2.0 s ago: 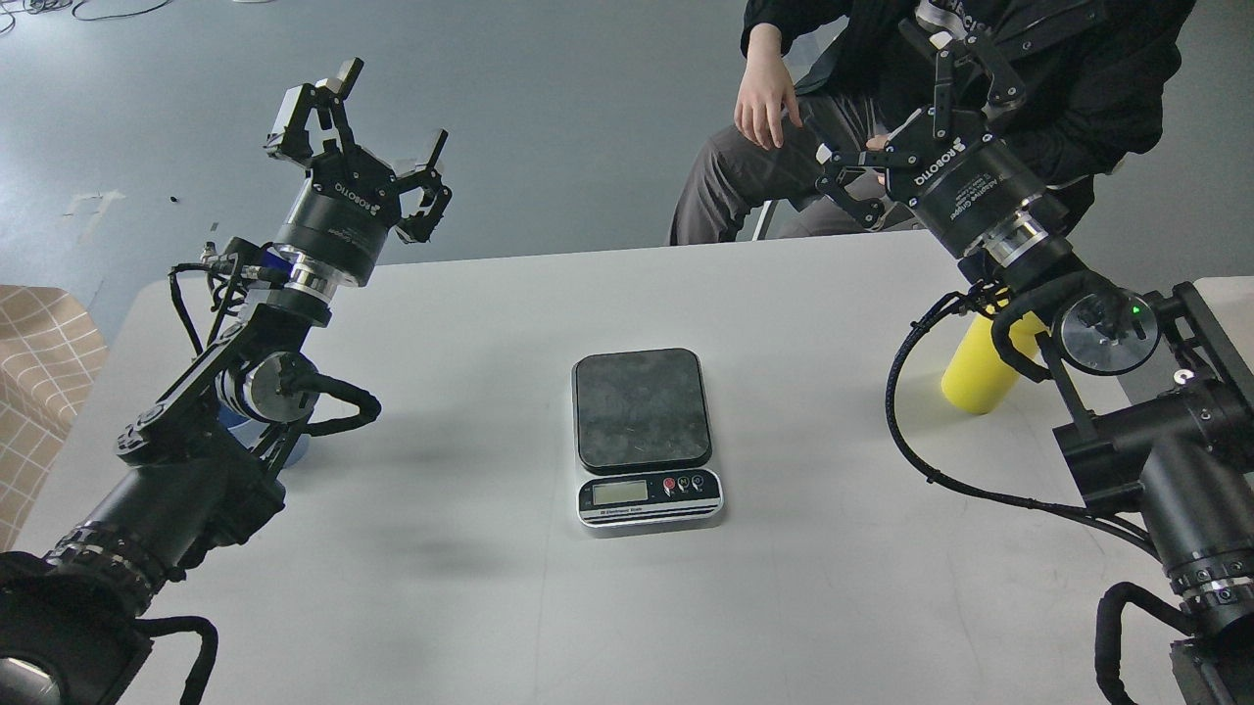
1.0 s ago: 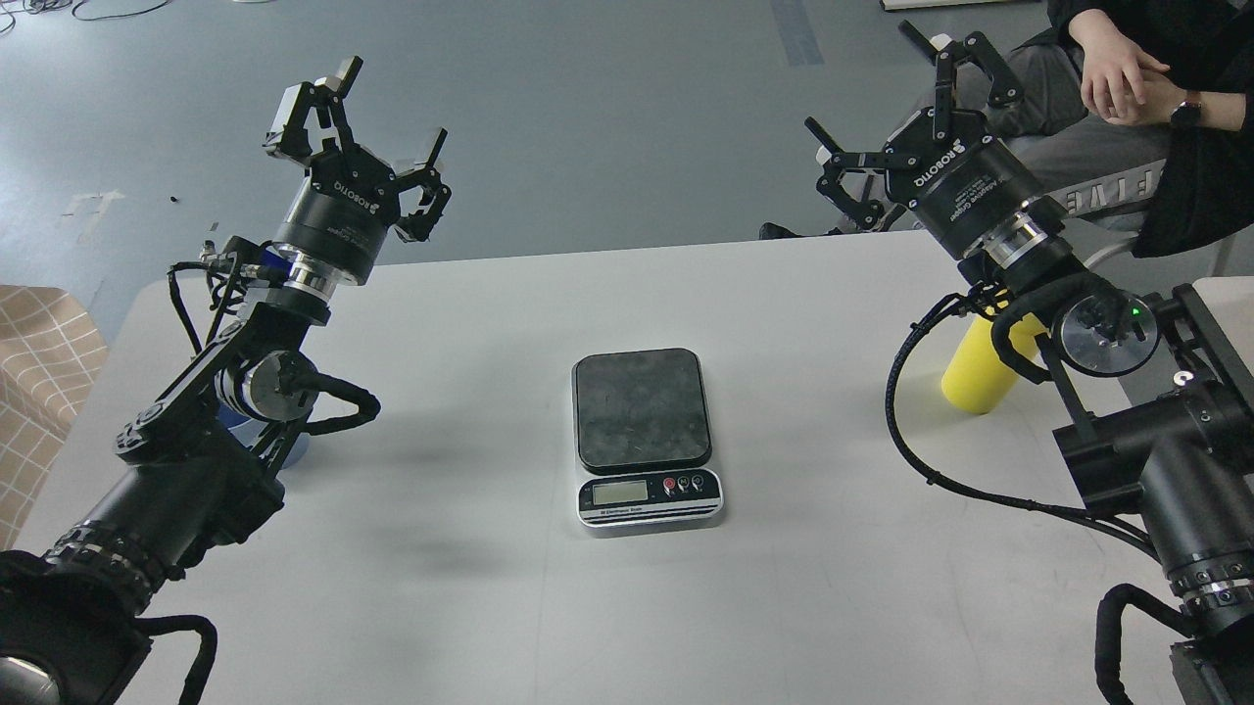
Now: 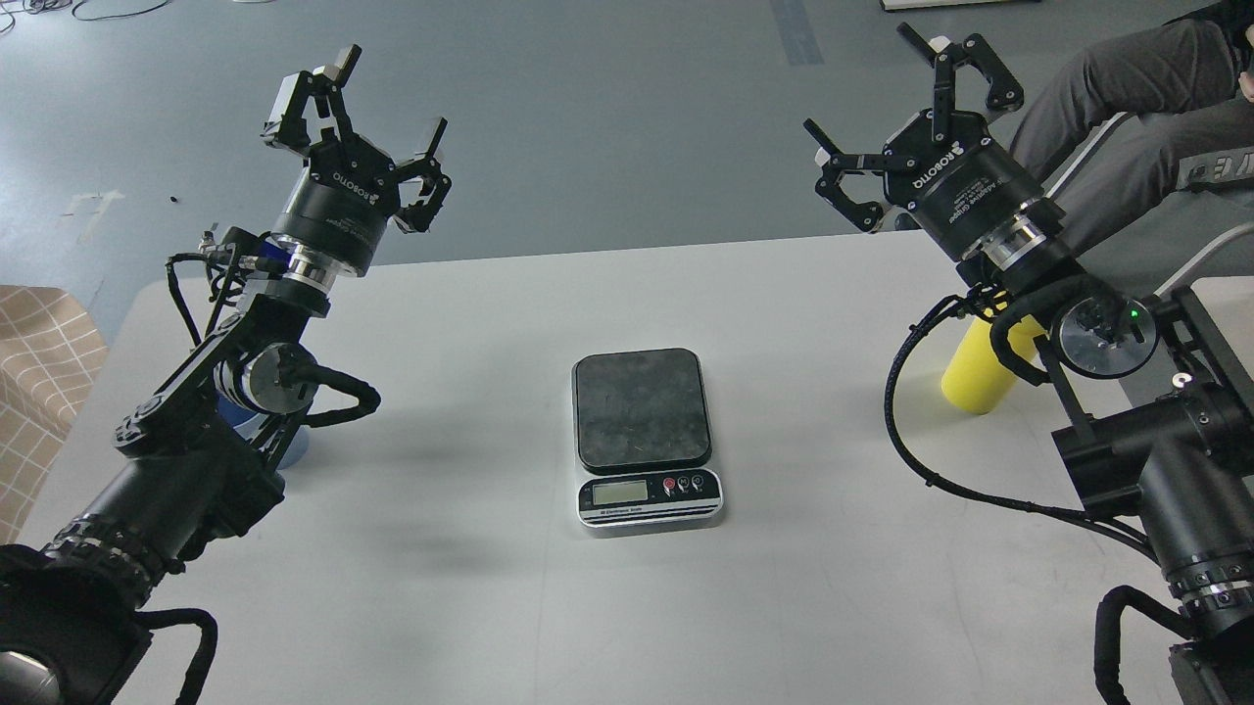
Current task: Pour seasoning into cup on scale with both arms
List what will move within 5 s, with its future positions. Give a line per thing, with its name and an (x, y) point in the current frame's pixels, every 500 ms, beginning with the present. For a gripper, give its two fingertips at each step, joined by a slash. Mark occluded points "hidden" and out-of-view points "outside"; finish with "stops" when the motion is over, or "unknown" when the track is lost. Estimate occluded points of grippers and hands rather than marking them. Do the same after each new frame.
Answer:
robot's left gripper: (351, 51)/(433, 116) (352, 51)/(434, 115) (352, 51)/(434, 116) (355, 42)/(431, 111) (435, 68)/(441, 127) (389, 228)/(327, 210) (258, 304)/(184, 262) (227, 357)/(153, 328) (223, 368)/(162, 347) (222, 377)/(172, 361) (218, 379)/(178, 369)

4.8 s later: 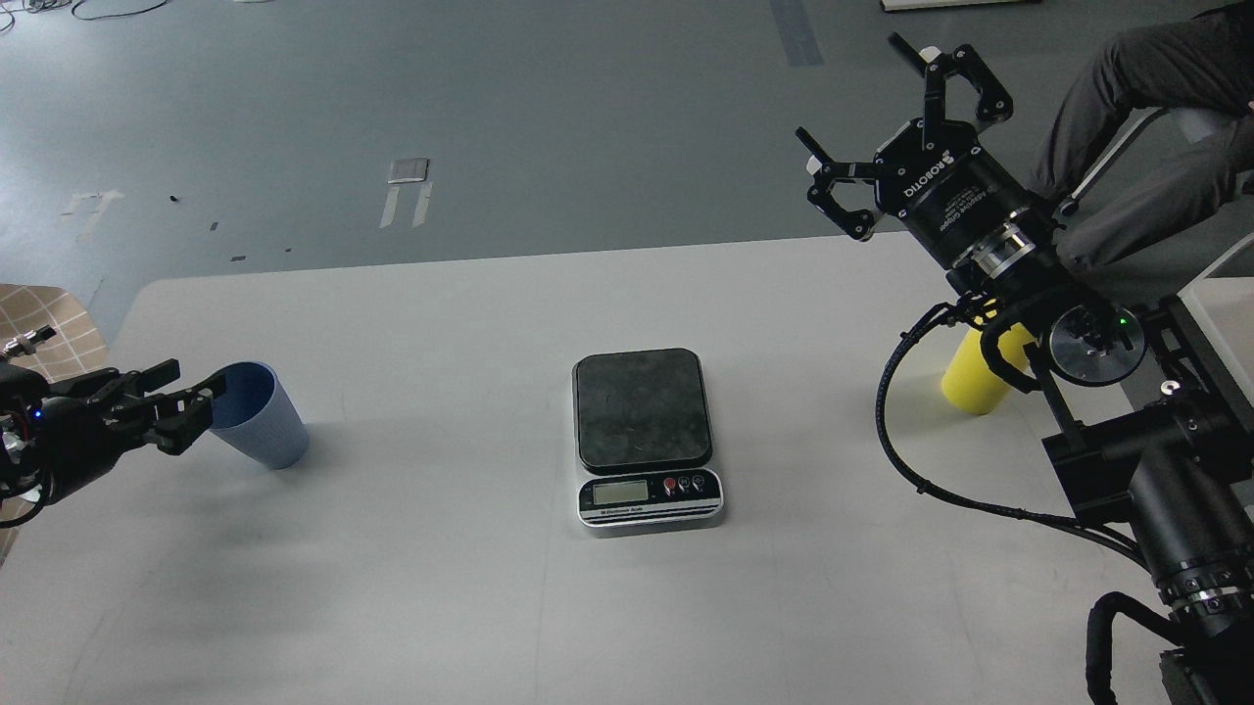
blue ribbed cup: (251, 415) (251, 415) (250, 417) (250, 392) (353, 281) (518, 242) (635, 297) (651, 350) (639, 365) (633, 367) (631, 371)
robot's left gripper: (220, 380)/(180, 369) (216, 381)/(183, 374) (215, 386)/(197, 382) (208, 384)/(208, 384) (267, 238)/(267, 238) (502, 181)/(502, 181) (626, 268)/(626, 268) (645, 320)/(645, 320) (622, 322)/(622, 322) stops

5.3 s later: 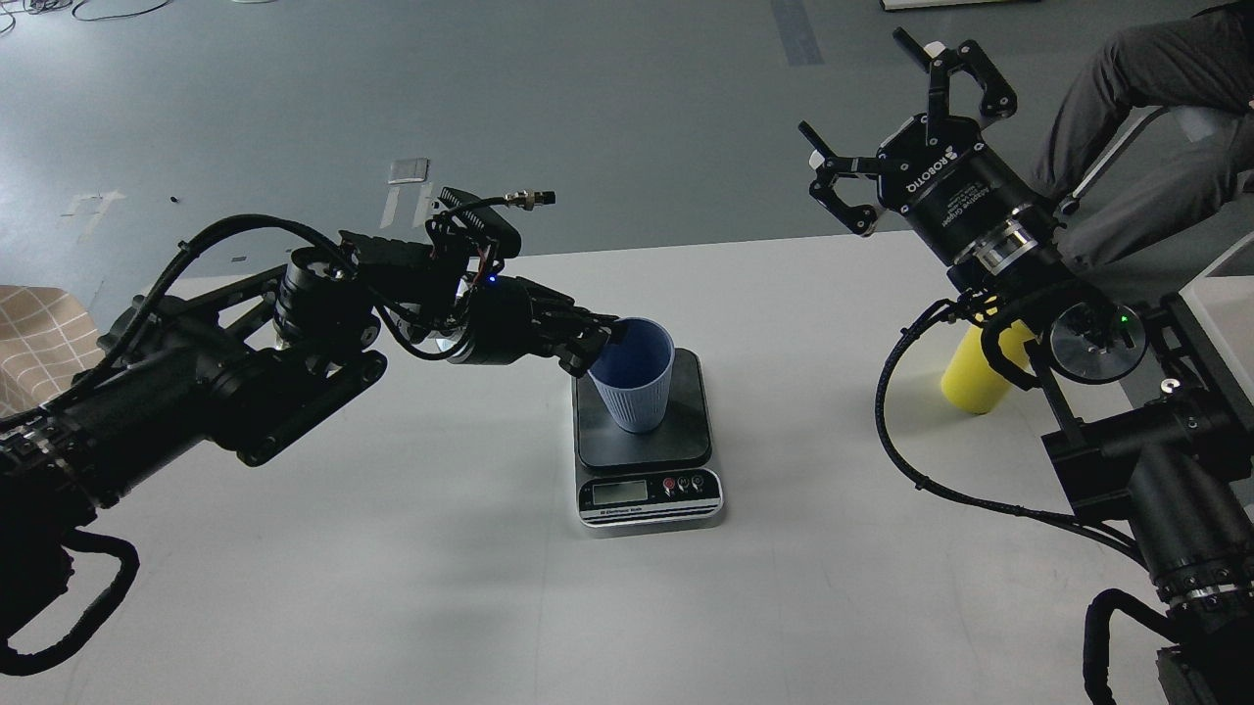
robot's left gripper: (628, 338)/(614, 325) (634, 347)/(601, 315) (633, 335)/(596, 301) (658, 209)/(617, 210) (345, 1)/(416, 86) (205, 134)/(300, 187) (201, 135)/(296, 188) (202, 136)/(297, 189) (210, 148)/(302, 200) stops
robot's right gripper: (896, 37)/(808, 120) (896, 36)/(808, 119) (896, 33)/(808, 116) (896, 32)/(808, 115) (896, 36)/(808, 119) (894, 42)/(807, 125) (995, 1)/(888, 86) (1208, 97)/(1073, 169) (1244, 287)/(1121, 315) (1138, 358)/(1041, 370) (1098, 337)/(1008, 349)

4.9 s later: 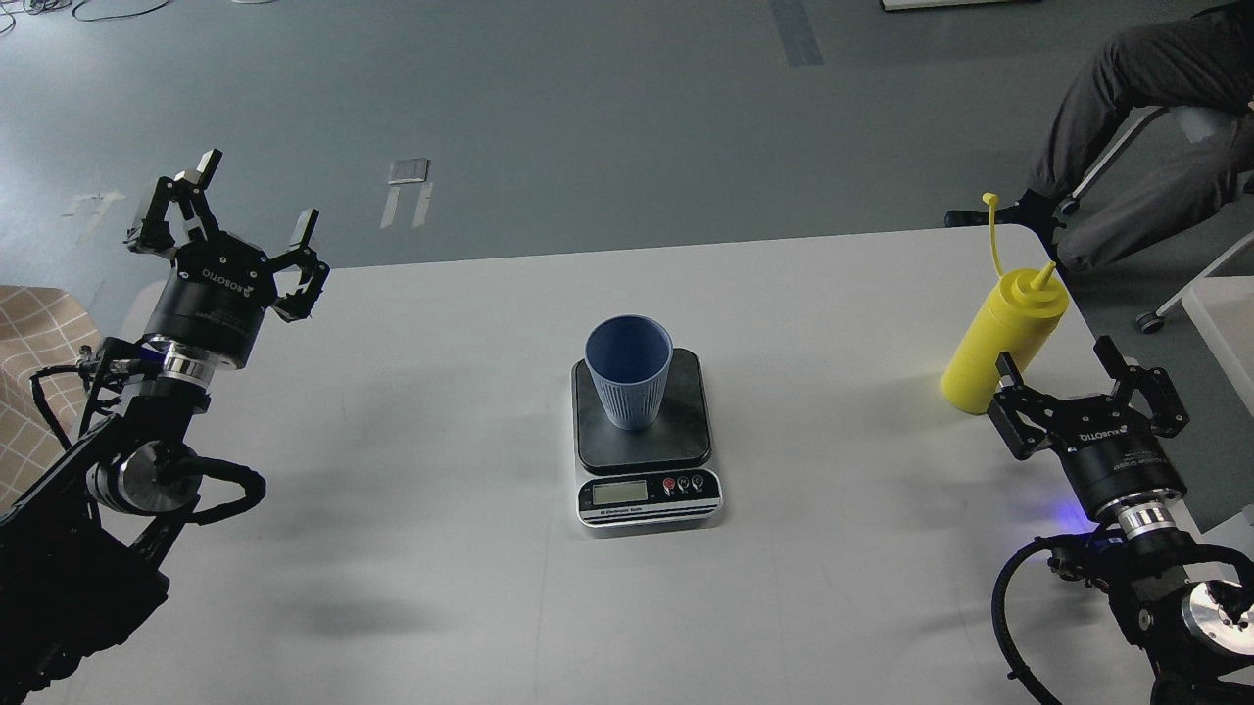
yellow squeeze bottle: (1003, 339) (1003, 333) (1001, 333) (997, 296) (924, 115) (817, 116) (732, 154) (686, 178) (675, 185) (696, 169) (749, 152)
robot's right gripper: (1100, 344)/(1010, 355) (1056, 324)/(972, 337) (1018, 314)/(980, 319) (1017, 276)/(977, 284) (935, 84)/(905, 126) (774, 84)/(789, 120) (687, 171)/(722, 176) (642, 203)/(676, 201) (651, 221)/(651, 221) (655, 204)/(655, 204) (722, 145)/(722, 145)

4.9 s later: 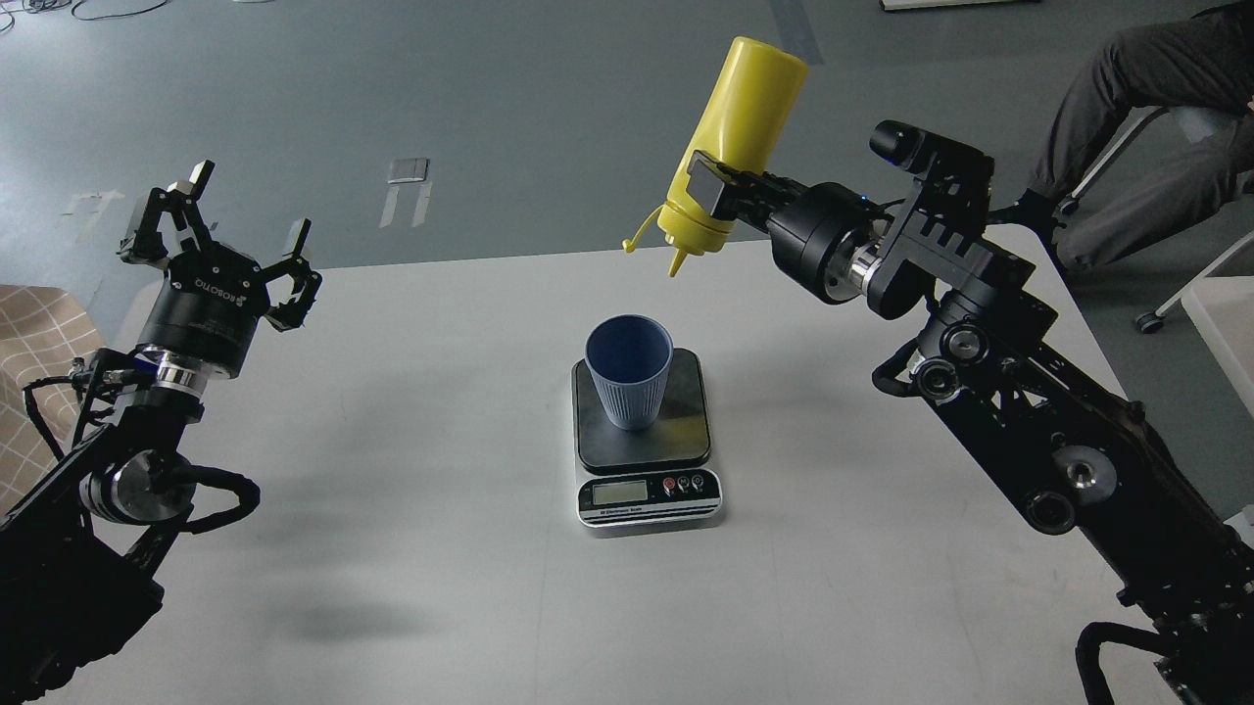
yellow squeeze bottle: (733, 149) (877, 179) (1010, 212) (992, 299) (989, 329) (984, 334) (975, 343) stops
robot's right gripper: (708, 163)/(708, 163) (902, 80)/(902, 80) (1008, 186)/(1008, 186) (989, 287)/(989, 287) (988, 312)/(988, 312) (986, 316)/(986, 316) (974, 324)/(974, 324) (1027, 328)/(944, 345) (1033, 327)/(947, 345) (1053, 311)/(955, 339) (1026, 240)/(923, 299)

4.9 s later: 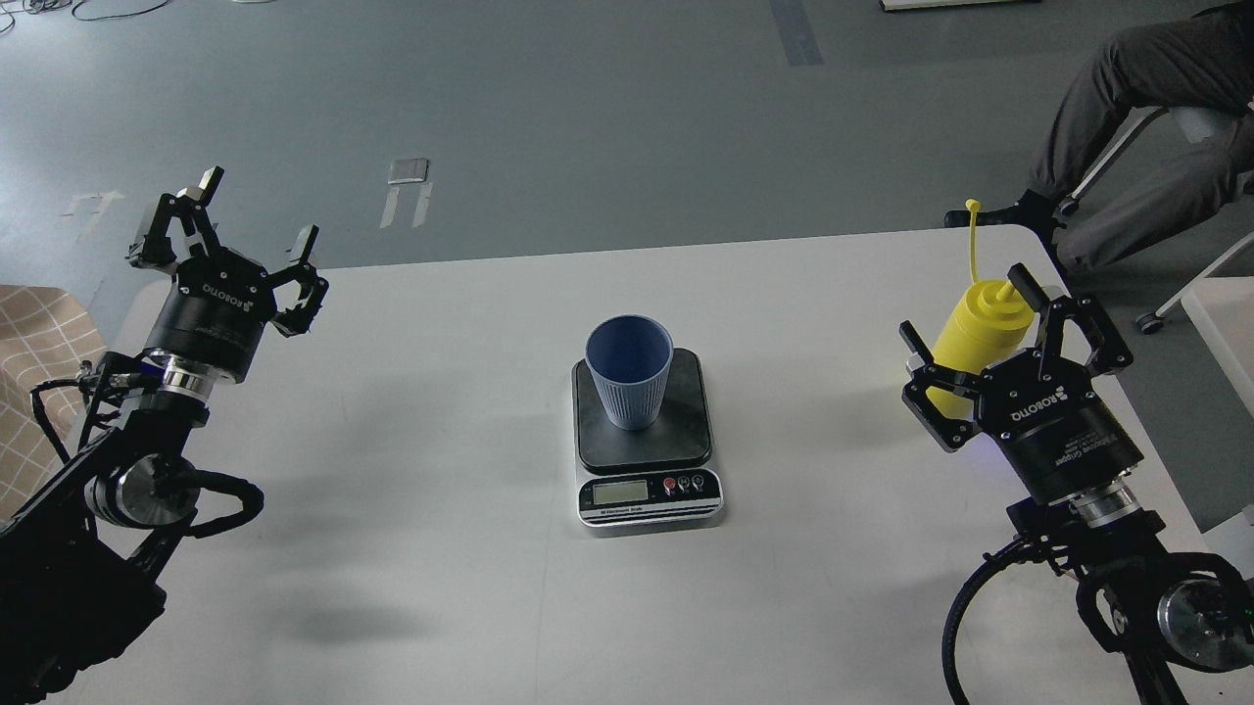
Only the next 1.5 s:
robot's left gripper: (213, 172)/(303, 224) (176, 95)/(274, 155) outside/(290, 48) outside/(352, 25)
robot's right gripper: (1015, 264)/(913, 315) (1135, 45)/(1018, 146) outside/(882, 27) outside/(820, 73)

